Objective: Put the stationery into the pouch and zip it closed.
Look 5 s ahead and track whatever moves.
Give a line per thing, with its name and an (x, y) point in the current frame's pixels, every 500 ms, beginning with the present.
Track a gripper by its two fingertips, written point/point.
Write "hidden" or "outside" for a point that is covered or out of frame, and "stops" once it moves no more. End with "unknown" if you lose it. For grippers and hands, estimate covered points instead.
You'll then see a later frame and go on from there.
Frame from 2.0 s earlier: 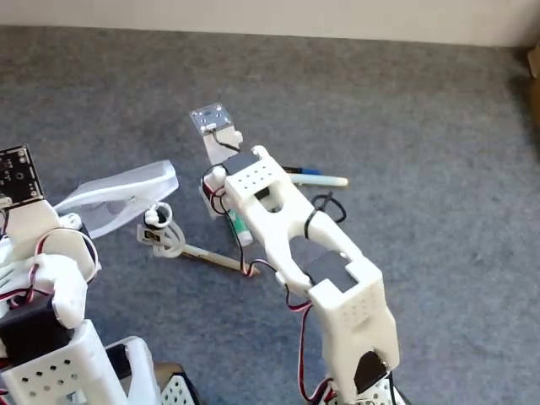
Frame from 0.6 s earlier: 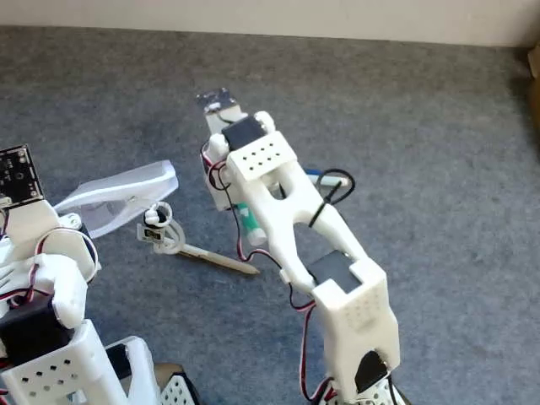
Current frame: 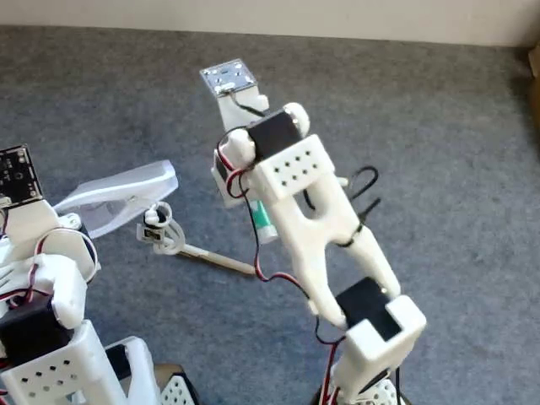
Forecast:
green and white glue stick: (258, 213) (253, 237) (214, 241) (183, 241) (164, 234) (135, 217) (111, 204) (99, 197) (101, 194) (108, 197) (111, 198)
right gripper: (246, 206)/(266, 199) (238, 226)/(257, 215) (198, 240)/(219, 225) (167, 248)/(189, 228) (148, 241)/(171, 219) (116, 221)/(142, 199) (91, 207)/(116, 184) (80, 199)/(103, 176) (83, 196)/(106, 175) (92, 192)/(117, 161) (107, 191)/(133, 156)

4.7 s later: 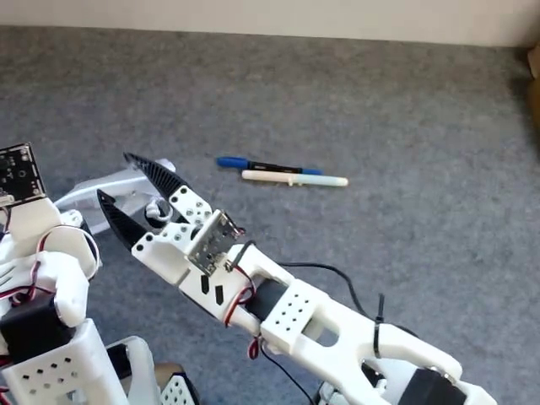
blue and black marker: (268, 167) (268, 167) (268, 167) (268, 167) (268, 167) (268, 167) (268, 167) (268, 167) (263, 178) hidden (275, 189)
pastel pink and blue pen: (294, 178) (294, 178) (294, 178) (294, 178) (294, 178) (294, 178) (294, 178) (294, 178) (275, 227) (260, 241) (260, 241)
right gripper: (97, 190)/(124, 153) (113, 192)/(139, 158) (149, 182)/(178, 153) (208, 152)/(241, 134) (241, 144)/(272, 132) (244, 171)/(271, 154) (239, 186)/(263, 166) (238, 184)/(259, 164) (242, 183)/(261, 165) (249, 189)/(268, 170) (253, 195)/(272, 174)

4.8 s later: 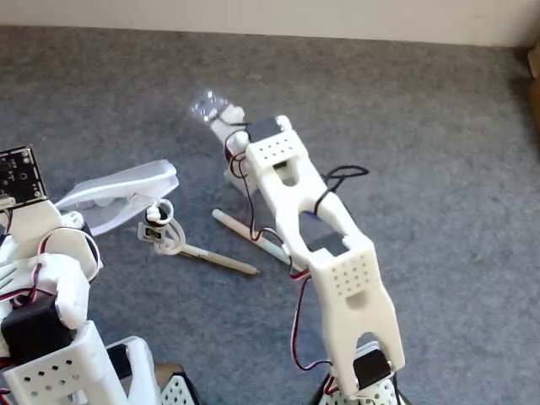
blue and black marker: (275, 187) (275, 193) (274, 198) (274, 202) (274, 199) (272, 186) (258, 170) (256, 154) (261, 156) (261, 157) (260, 175)
right gripper: (253, 194)/(272, 173) (254, 196)/(272, 177) (254, 199)/(272, 180) (255, 200)/(271, 184) (257, 193)/(267, 183) (251, 175)/(261, 166) (240, 151)/(252, 144) (239, 132)/(251, 126) (243, 131)/(255, 125) (243, 130)/(255, 124) (239, 144)/(252, 138)

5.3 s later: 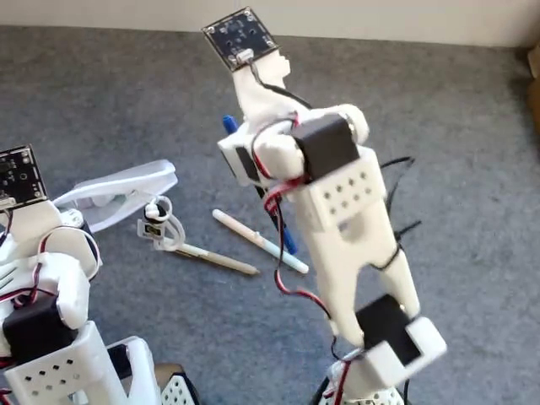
blue and black marker: (260, 186) (259, 184) (257, 181) (217, 207) (177, 232) (152, 222) (128, 212) (109, 204) (113, 205) (111, 202) (104, 200)
right gripper: (237, 153)/(251, 146) (232, 151)/(249, 142) (227, 149)/(247, 138) (191, 181)/(208, 168) (154, 213)/(170, 197) (131, 211)/(145, 195) (107, 210)/(120, 192) (90, 211)/(101, 192) (96, 213)/(109, 189) (93, 224)/(110, 198) (106, 226)/(118, 208)

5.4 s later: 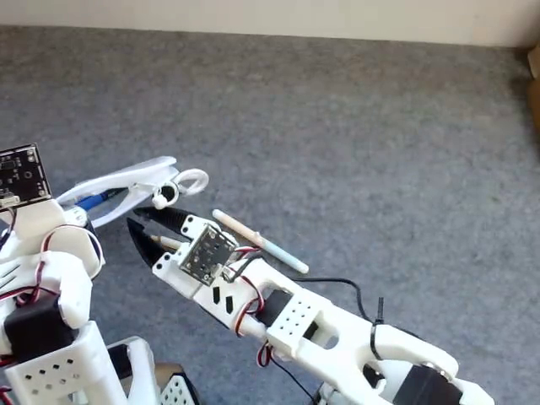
pastel pink and blue pen: (260, 241) (260, 241) (260, 241) (260, 241) hidden (263, 242) (269, 245) (275, 248) (281, 253) (285, 257) (285, 261)
right gripper: (127, 218)/(133, 210) (155, 222)/(161, 214) (183, 227)/(189, 219) (207, 242)/(213, 234) (229, 263)/(241, 247) (248, 257)/(266, 237) (257, 251)/(272, 236) (263, 248)/(275, 236) (266, 249)/(276, 238) stops

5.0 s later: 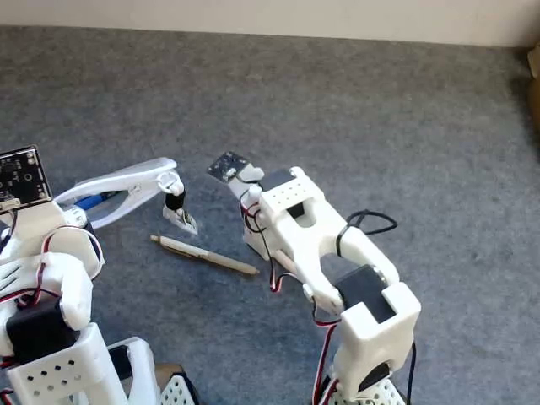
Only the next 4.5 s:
blue and black marker: (96, 200) (96, 200) (96, 200) (96, 200) (96, 200) (100, 198) (103, 197) (110, 195) (116, 194) (119, 193)
pastel pink and blue pen: (285, 261) (293, 263) (302, 274) hidden hidden hidden (237, 241) (220, 244) (202, 247) (176, 233)
translucent white zipper pouch: (116, 192) (116, 192) (116, 192) (116, 192) (116, 192) (123, 192) (129, 192) (139, 190) (148, 187) (152, 186)
left gripper: (74, 220)/(83, 222) (74, 220)/(83, 222) (74, 220)/(83, 222) (74, 220)/(83, 222) (74, 220)/(83, 222) (81, 219)/(89, 221) (87, 219)/(95, 220) (98, 217)/(106, 219) (109, 216)/(117, 217) (113, 215)/(121, 217)
right gripper: (266, 252)/(274, 242) (271, 251)/(280, 242) (276, 257)/(285, 248) (264, 258)/(274, 249) (241, 245)/(252, 236) (227, 238)/(238, 228) (212, 231)/(224, 219) (201, 242)/(213, 227) (189, 252)/(202, 235) (164, 238)/(176, 221)

